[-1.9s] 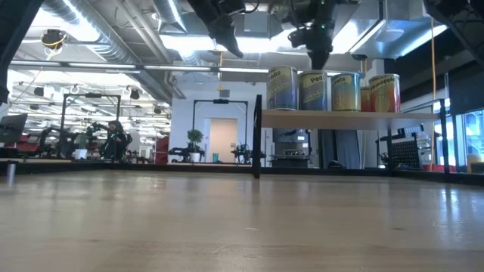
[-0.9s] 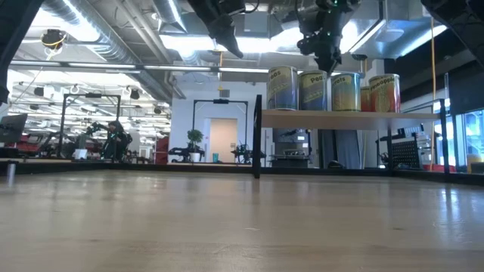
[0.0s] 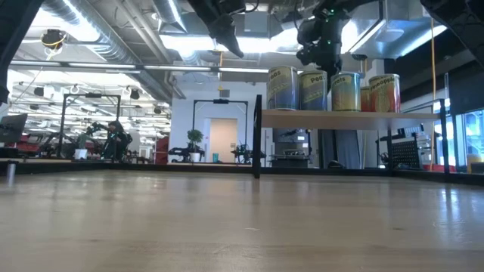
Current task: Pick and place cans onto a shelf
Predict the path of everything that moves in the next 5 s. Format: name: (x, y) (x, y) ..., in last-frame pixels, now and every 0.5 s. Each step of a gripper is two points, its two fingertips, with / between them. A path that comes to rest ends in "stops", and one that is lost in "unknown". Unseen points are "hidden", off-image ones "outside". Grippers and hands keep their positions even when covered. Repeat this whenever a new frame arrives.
robot's left gripper: (243, 55)/(243, 55) (244, 55)/(244, 54) (246, 53)/(246, 53) (249, 50)/(249, 50) (249, 50)/(249, 50) (249, 50)/(249, 50) (250, 47)/(250, 47) (257, 20)/(257, 19) stops
robot's right gripper: (325, 94)/(325, 94) (312, 74)/(312, 74) (333, 75)/(333, 75) (330, 77)/(330, 77) (336, 79)/(336, 79) (341, 78)/(341, 78) (342, 70)/(342, 71) (351, 59)/(351, 59) (345, 77)/(345, 77) (344, 86)/(344, 86) (345, 86)/(346, 86)

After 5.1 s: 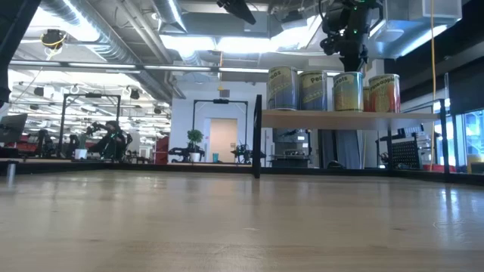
robot's left gripper: (255, 22)/(255, 22) (255, 22)/(255, 22) (255, 22)/(255, 22) (255, 23)/(255, 23) (255, 23)/(255, 23) (254, 23)/(254, 23) outside outside outside outside outside
robot's right gripper: (346, 86)/(346, 86) (344, 86)/(344, 86) (344, 87)/(344, 87) (340, 92)/(340, 92) (336, 91)/(336, 91) (336, 80)/(336, 80) (344, 49)/(344, 49) outside outside outside outside

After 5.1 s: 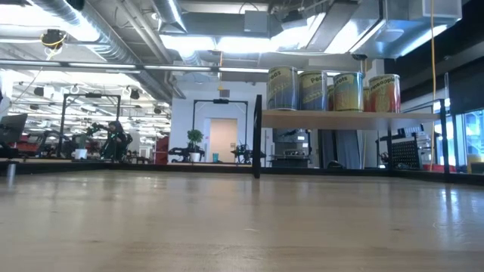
robot's left gripper: outside outside outside (130, 11)/(130, 11) (131, 16)/(131, 16) (131, 13)/(131, 13) (133, 20)/(133, 20) (136, 50)/(136, 50) (113, 35)/(113, 35) (123, 54)/(123, 54) (130, 65)/(130, 65)
robot's right gripper: outside outside outside outside outside (391, 14)/(390, 14) (383, 48)/(383, 48) (415, 50)/(414, 50) outside (450, 29)/(449, 29) (386, 90)/(385, 90)

